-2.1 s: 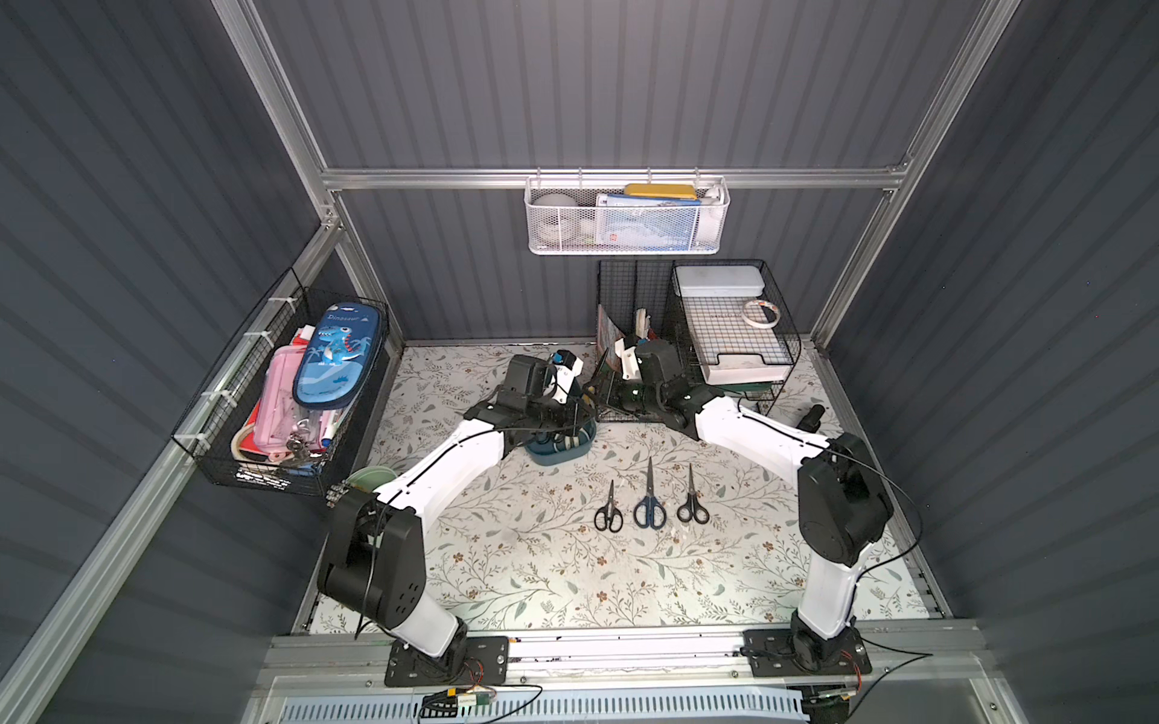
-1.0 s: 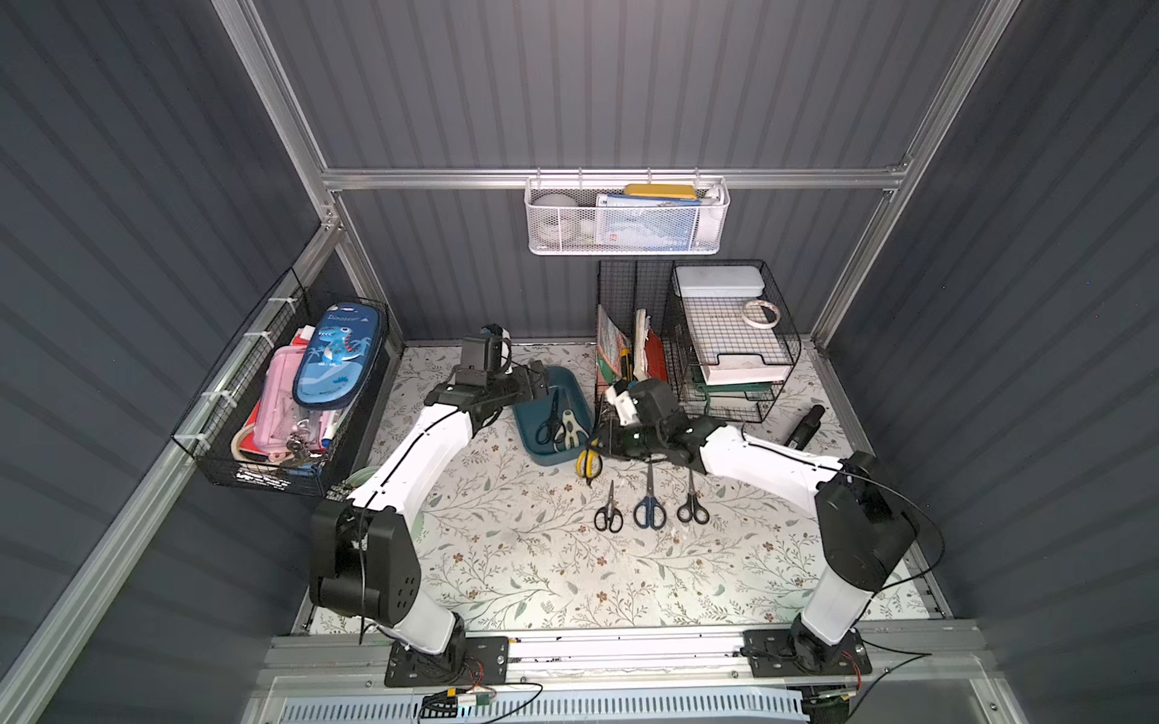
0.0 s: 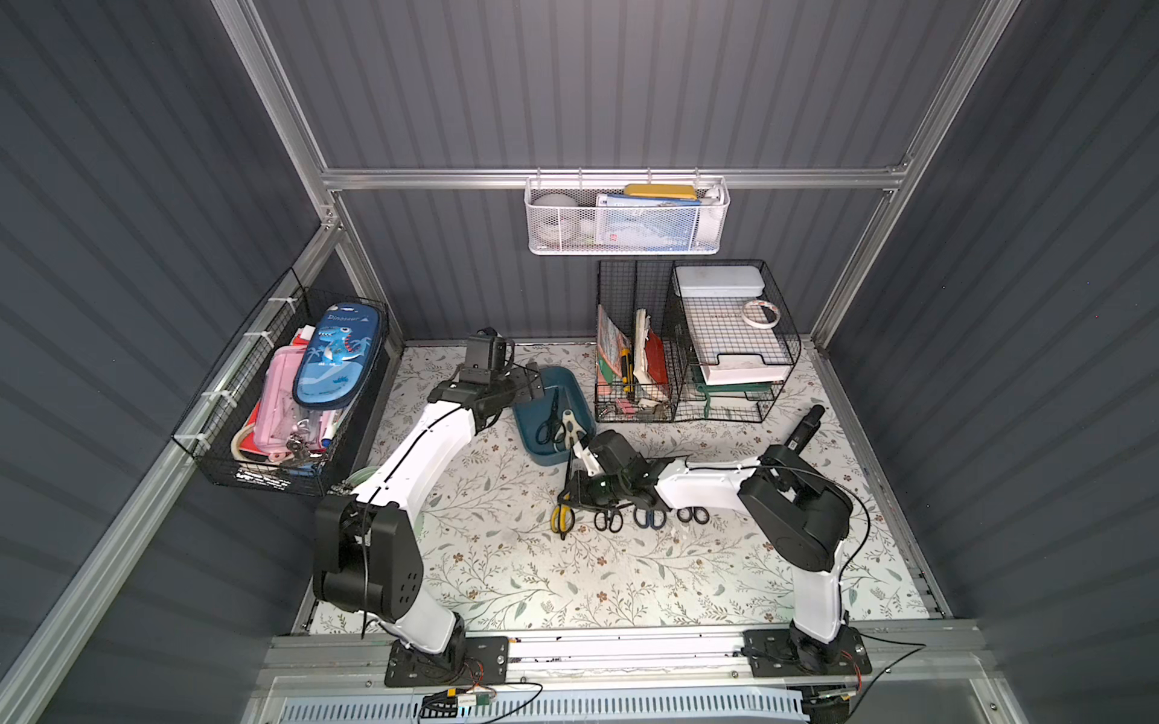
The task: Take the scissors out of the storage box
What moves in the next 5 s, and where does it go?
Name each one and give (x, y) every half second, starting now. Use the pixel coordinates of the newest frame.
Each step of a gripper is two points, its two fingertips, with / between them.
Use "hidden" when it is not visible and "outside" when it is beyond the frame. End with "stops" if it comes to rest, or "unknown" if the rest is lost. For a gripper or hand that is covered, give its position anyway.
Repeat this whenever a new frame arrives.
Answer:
large black scissors: (551, 420) (551, 420) (551, 420) (551, 420) (551, 420) (551, 420) (547, 415) (538, 399) (496, 456) (503, 508) (517, 511)
robot's left gripper: (495, 390)/(536, 379) (496, 391)/(537, 381) (505, 406)/(539, 400) (535, 398)/(556, 397) (542, 421)/(560, 420) (548, 428)/(560, 428) (551, 424)/(558, 423) (542, 400)/(549, 400) (504, 445)/(512, 444) (516, 519)/(524, 518) (518, 516)/(526, 515)
robot's right gripper: (559, 499)/(563, 499) (564, 503)/(571, 504) (569, 499)/(583, 500) (577, 447)/(591, 444) (605, 441)/(619, 440) (602, 442)/(616, 442) stops

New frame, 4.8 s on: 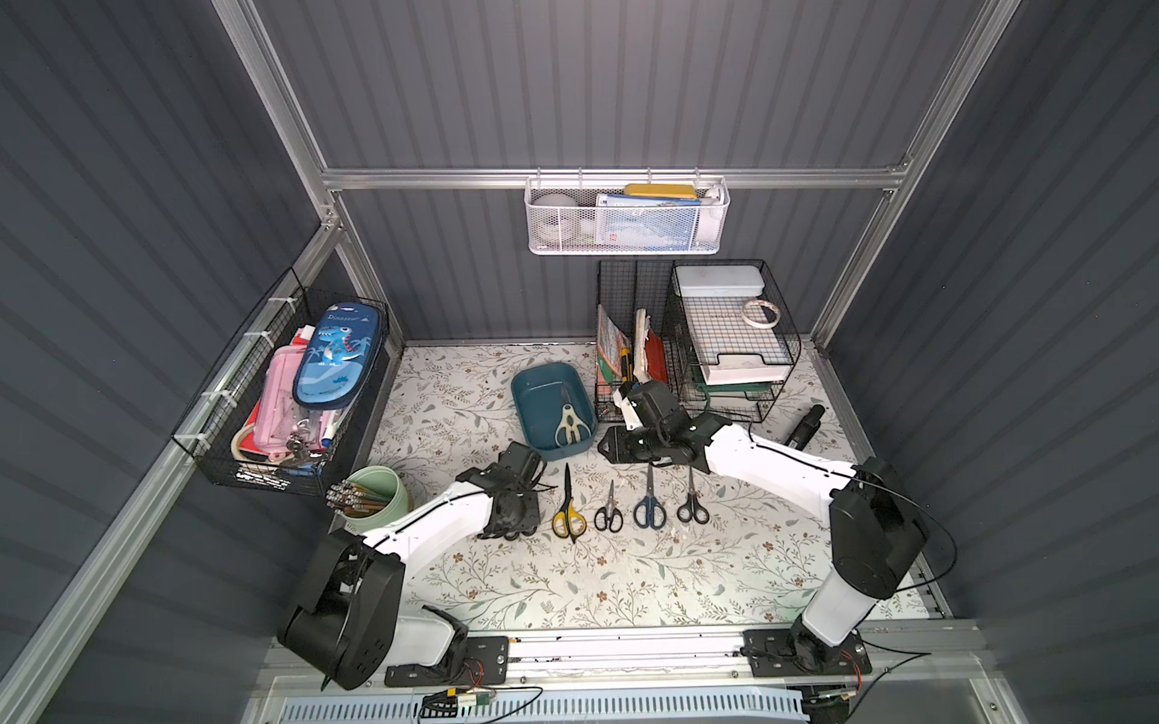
cream-handled scissors: (570, 424) (570, 424) (570, 424) (569, 426) (569, 426) (569, 421) (566, 412) (540, 396) (507, 436) (491, 481) (485, 495)
robot's left gripper: (514, 517)/(522, 516) (517, 515)/(531, 514) (529, 444)/(546, 441) (552, 414)/(566, 413) (552, 421)/(564, 422) (552, 424)/(561, 424) (552, 418)/(552, 418) (526, 380)/(526, 380) (481, 435)/(481, 435) (471, 474)/(471, 474) (471, 488)/(471, 488)
robot's right gripper: (598, 448)/(613, 447) (597, 447)/(611, 446) (604, 447)/(618, 446) (616, 446)/(631, 445) (615, 448)/(630, 447) (611, 452)/(626, 452) (610, 452)/(624, 452) (609, 452)/(623, 451) (591, 451)/(605, 449) (581, 463)/(596, 460) (582, 467)/(596, 463)

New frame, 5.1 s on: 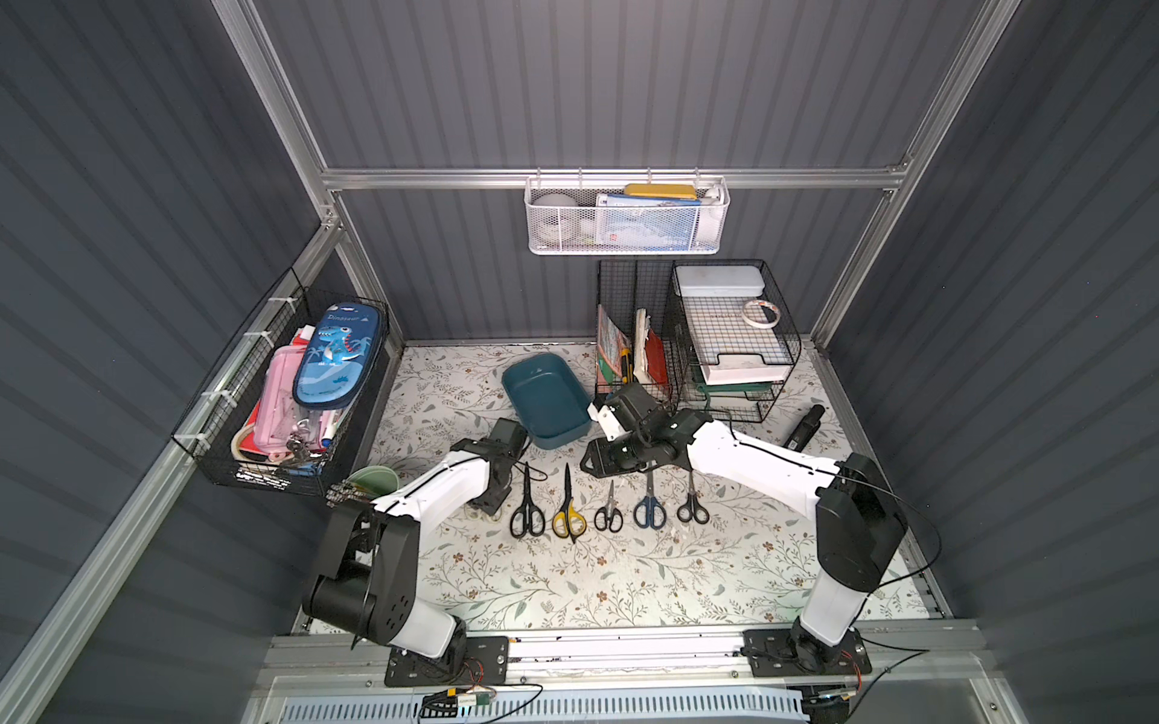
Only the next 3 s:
robot's left gripper: (467, 493)/(468, 493) (457, 487)/(469, 497) (451, 393)/(501, 401) (477, 391)/(522, 393) (455, 401)/(500, 401) (459, 431)/(501, 433) (459, 420)/(501, 421)
robot's right gripper: (581, 467)/(595, 463) (579, 465)/(594, 461) (605, 443)/(644, 434) (772, 427)/(820, 438) (755, 438)/(797, 447) (750, 429)/(791, 436) (749, 429)/(790, 435)

